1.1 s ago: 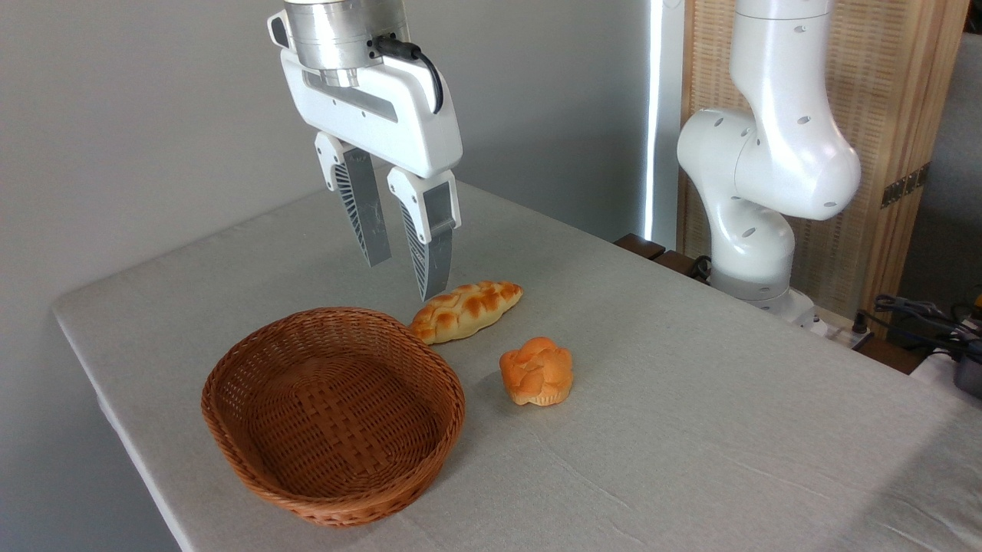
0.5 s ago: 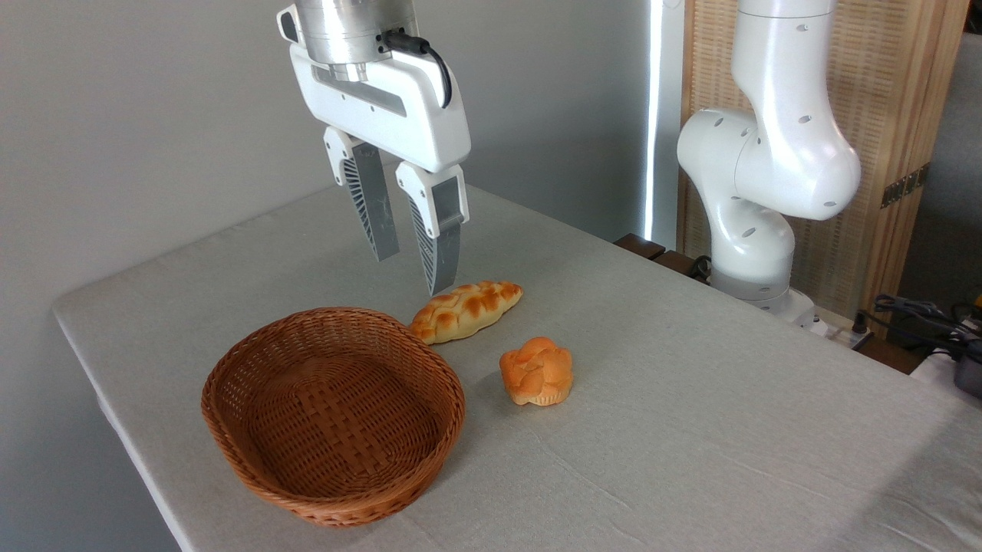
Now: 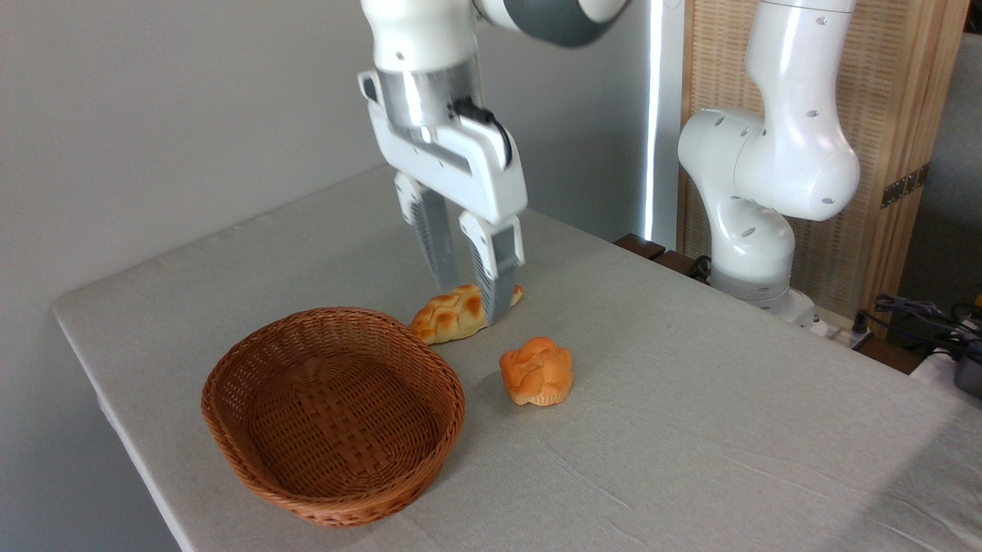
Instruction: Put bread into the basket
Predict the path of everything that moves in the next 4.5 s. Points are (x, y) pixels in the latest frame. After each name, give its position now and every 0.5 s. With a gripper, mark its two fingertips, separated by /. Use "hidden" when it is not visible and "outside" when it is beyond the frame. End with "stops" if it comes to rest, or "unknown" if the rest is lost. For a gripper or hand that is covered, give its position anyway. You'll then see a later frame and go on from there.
round orange bread bun: (537, 371) (537, 371) (535, 371) (534, 371) (465, 391) (397, 411) (353, 427) (347, 436) (342, 443) (342, 443)
robot gripper with gray fingers: (450, 288)/(499, 320) (516, 333)/(557, 365) (519, 342)/(552, 367) (523, 351)/(548, 370) (462, 369)/(478, 387) (400, 388)/(408, 404) (367, 375)/(379, 394) (374, 315)/(410, 344) (380, 266)/(434, 302) (376, 262)/(431, 297)

